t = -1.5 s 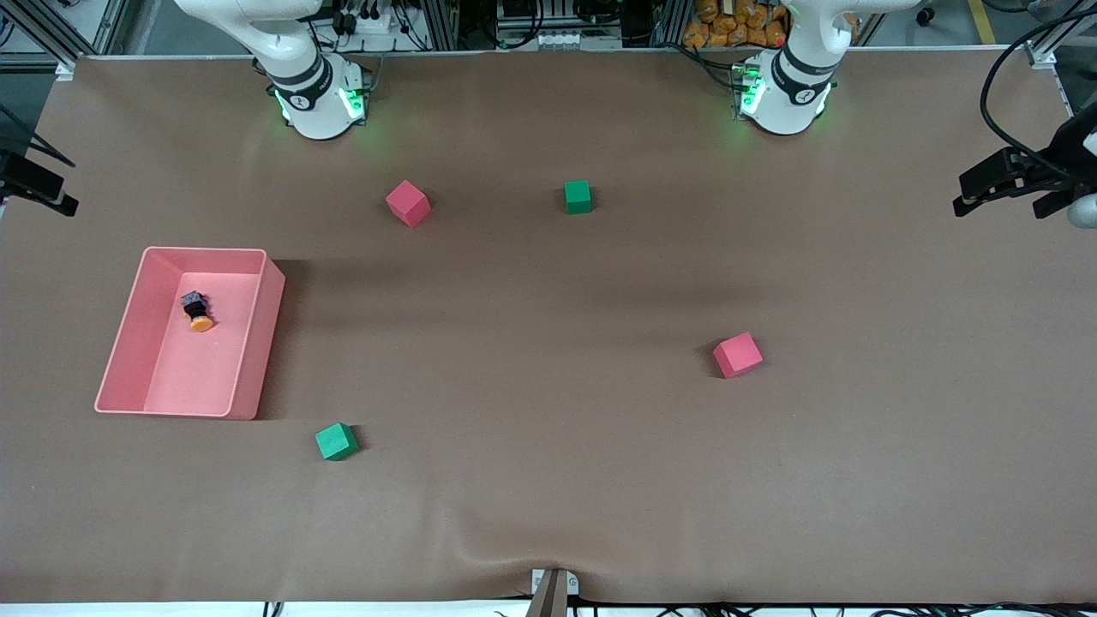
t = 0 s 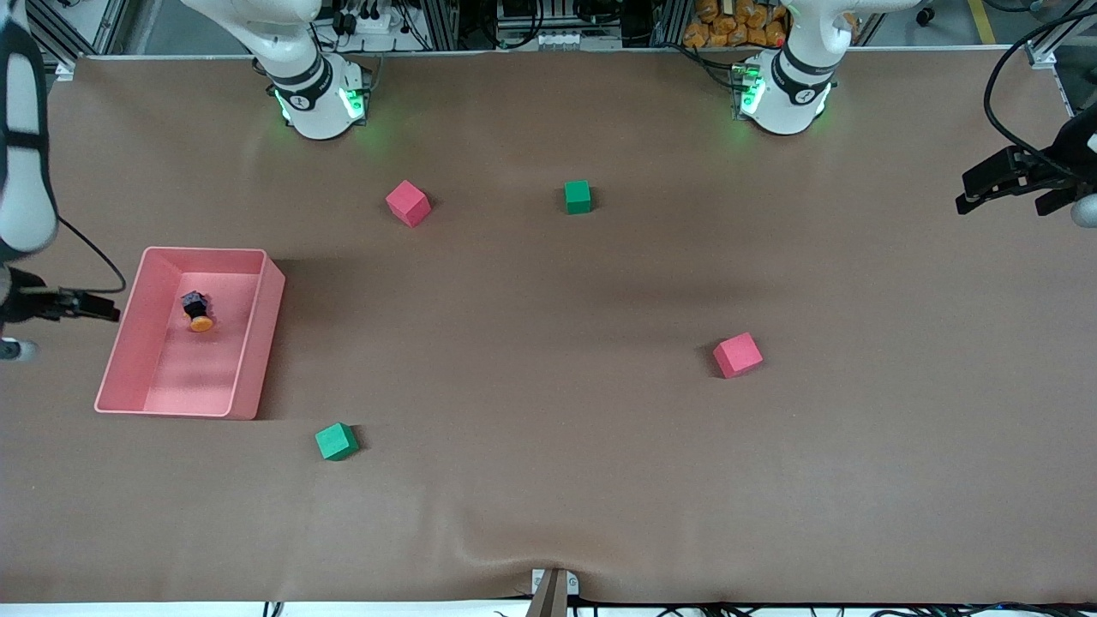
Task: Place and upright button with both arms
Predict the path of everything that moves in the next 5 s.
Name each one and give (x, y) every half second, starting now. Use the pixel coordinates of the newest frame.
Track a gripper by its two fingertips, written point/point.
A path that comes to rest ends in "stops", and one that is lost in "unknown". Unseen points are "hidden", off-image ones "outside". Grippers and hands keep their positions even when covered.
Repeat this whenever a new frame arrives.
black button with orange cap: (197, 310) (197, 310) (197, 310) (196, 311) (195, 312) (194, 312) (191, 313) (176, 318) (164, 329) (233, 332) (334, 330)
robot's right gripper: (61, 317)/(116, 317) (118, 346)/(166, 335) (145, 346)/(190, 331) (163, 339)/(204, 321) (166, 328)/(206, 311) (169, 324)/(209, 308) (181, 321)/(202, 312) (175, 325)/(190, 318) (152, 341)/(169, 332) (211, 347)/(227, 336) (342, 333)/(357, 323)

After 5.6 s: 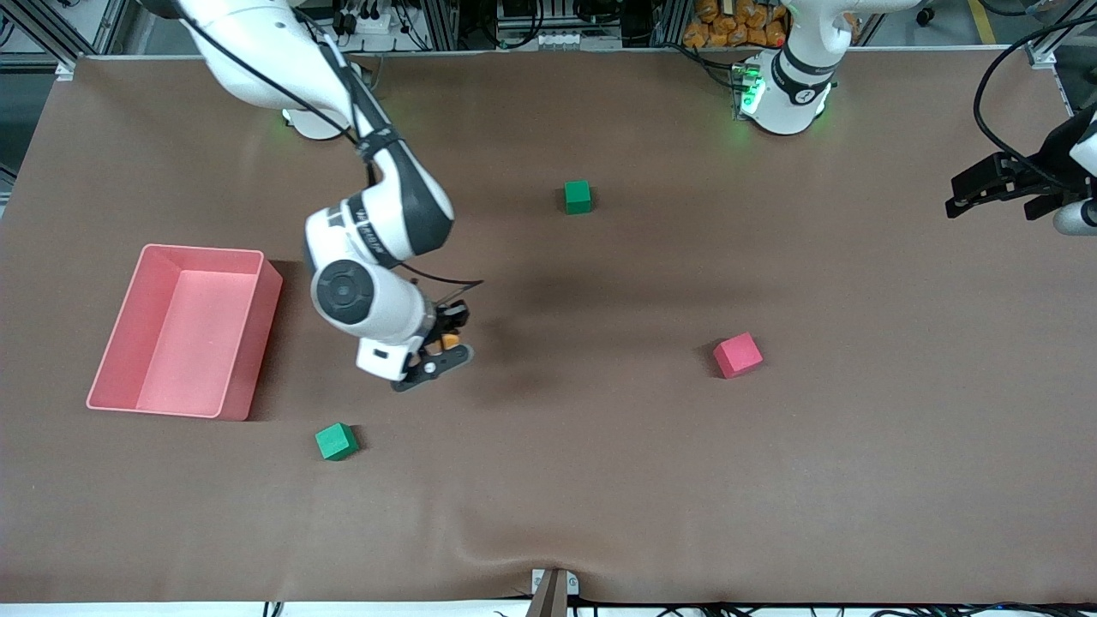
black button with orange cap: (447, 329) (505, 322) (547, 325) (566, 324) stops
robot's left gripper: (951, 212)/(1024, 213) (945, 215)/(1018, 216) (945, 214)/(1018, 215) (945, 214)/(1017, 215) (940, 214)/(1013, 215) (901, 219)/(972, 221) (822, 235)/(890, 241) (769, 272)/(827, 276) (739, 296)/(793, 298) (654, 301)/(707, 299) (604, 311)/(655, 309)
robot's right gripper: (437, 337)/(453, 329) (500, 325)/(516, 321) (537, 333)/(552, 330) (561, 333)/(577, 330) (561, 333)/(590, 328) (549, 343)/(595, 336) (417, 384)/(468, 382) (290, 422)/(339, 426) (163, 445)/(210, 455) (171, 464)/(221, 468) (149, 416)/(200, 413)

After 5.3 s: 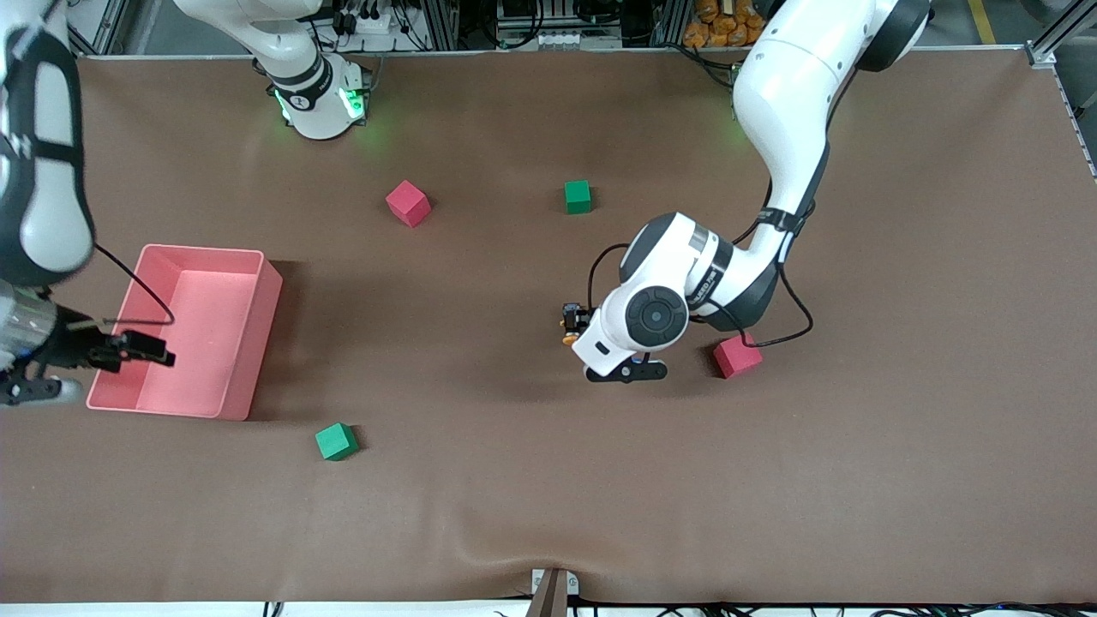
black button with orange cap: (573, 324) hidden hidden hidden hidden hidden hidden hidden hidden hidden (590, 344)
robot's left gripper: (582, 319)/(630, 317) (562, 320)/(609, 318) (551, 324)/(596, 321) (547, 320)/(591, 318) (553, 321)/(591, 319) (553, 320)/(589, 318) (553, 318)/(587, 316) (560, 318)/(582, 317) (558, 317)/(578, 317) (566, 328)/(587, 327) (571, 335)/(594, 333)
robot's right gripper: (121, 368)/(171, 363) (109, 294)/(165, 279) (34, 216)/(104, 202) (31, 193)/(104, 188) (44, 200)/(115, 200) (45, 201)/(117, 201) (43, 198)/(115, 198) (32, 197)/(104, 198) (43, 198)/(115, 198) stops

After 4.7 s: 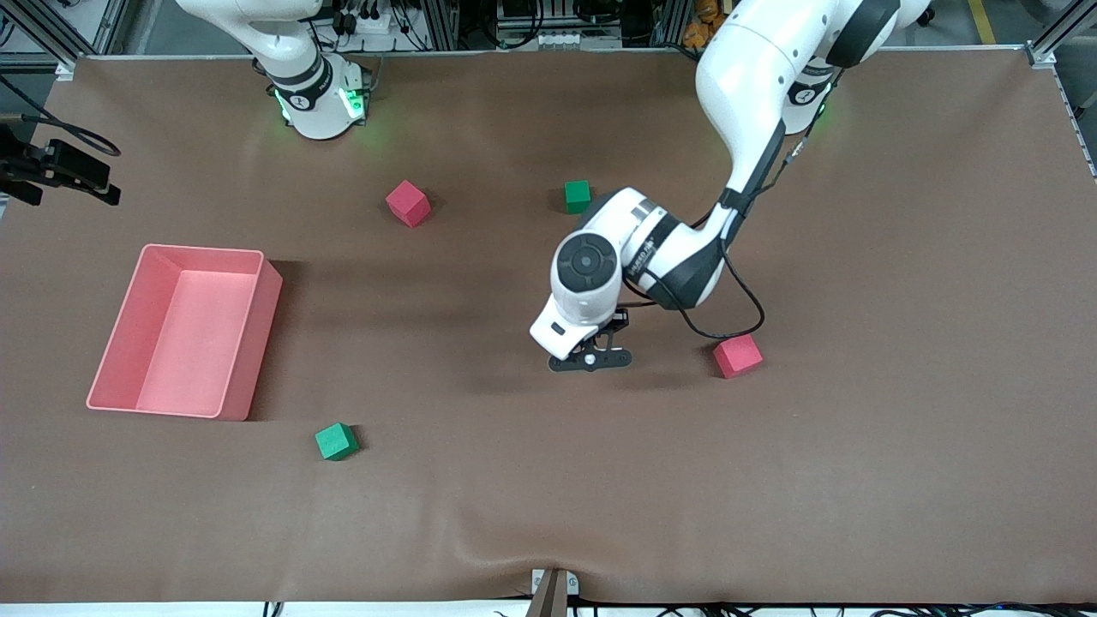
black button with orange cap: hidden (591, 347) (598, 350) (602, 338) (603, 321) (602, 310) (600, 299) stops
robot's left gripper: (572, 334)/(594, 333) (575, 340)/(598, 338) (573, 349)/(594, 339) (587, 344)/(606, 329) (588, 327)/(602, 311) (596, 317)/(608, 300) (591, 312)/(603, 296) stops

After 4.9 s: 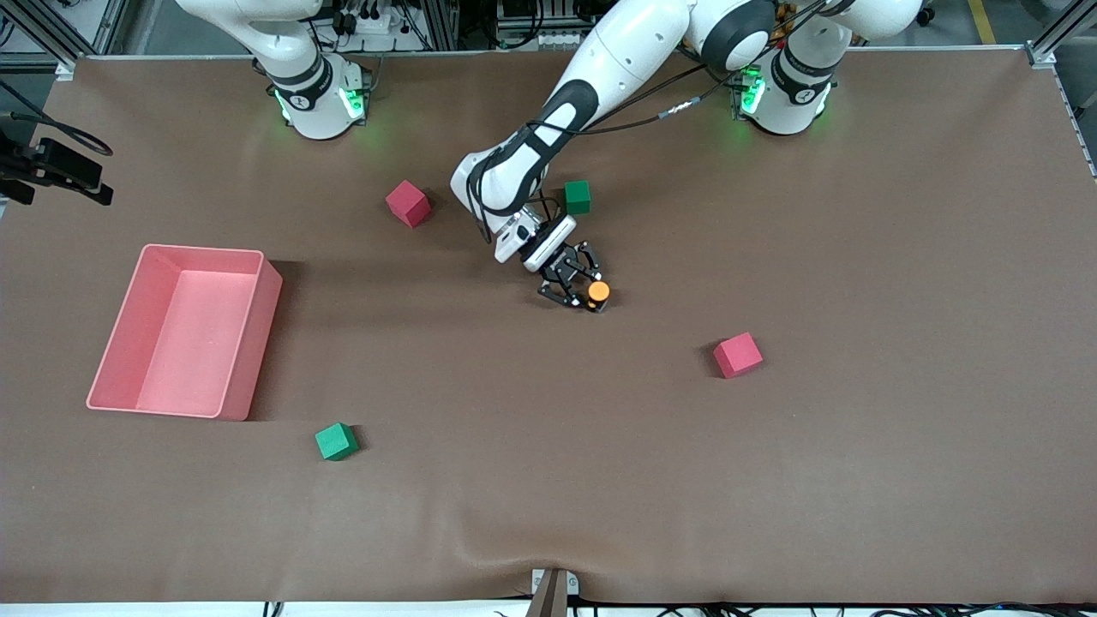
robot's left gripper: (589, 309)/(604, 291) (580, 309)/(603, 284) (572, 307)/(602, 275) (561, 285)/(591, 252) (565, 265)/(600, 226) (622, 298)/(664, 254) (673, 333)/(720, 288) (743, 381)/(800, 342) (794, 382)/(855, 348) (833, 346)/(898, 319) (899, 260)/(972, 240)

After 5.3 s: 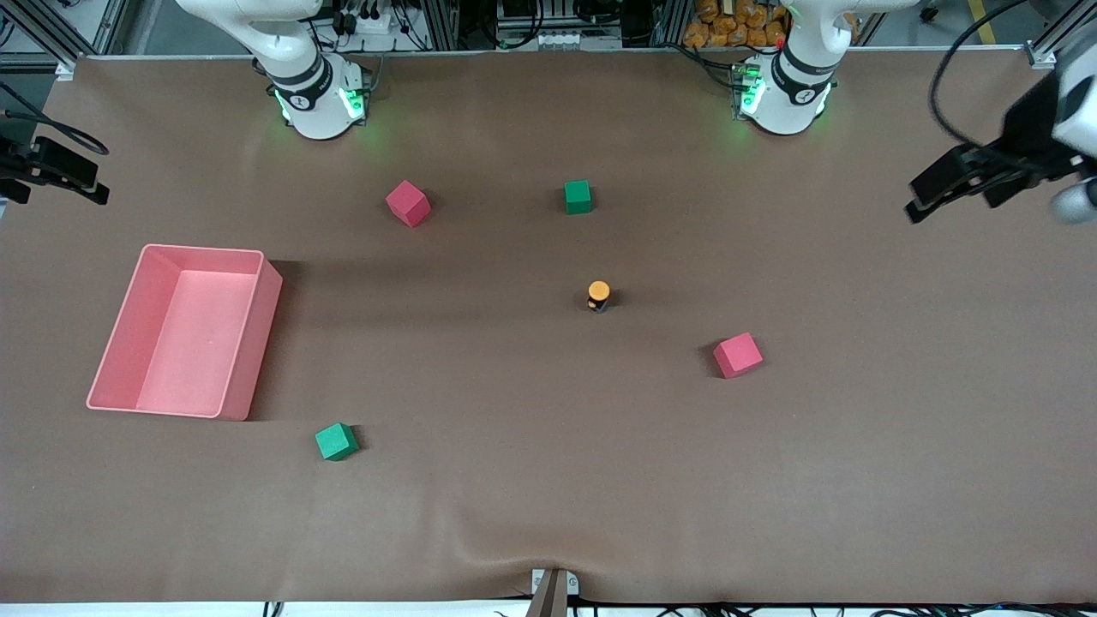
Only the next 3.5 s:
robot's left gripper: (910, 219)/(982, 203) (1013, 204)/(1085, 198) (996, 192)/(1068, 187) (984, 195)/(1057, 193) (977, 197)/(1049, 194) (973, 197)/(1045, 195) (980, 209)/(1055, 206) (980, 211)/(1055, 208)

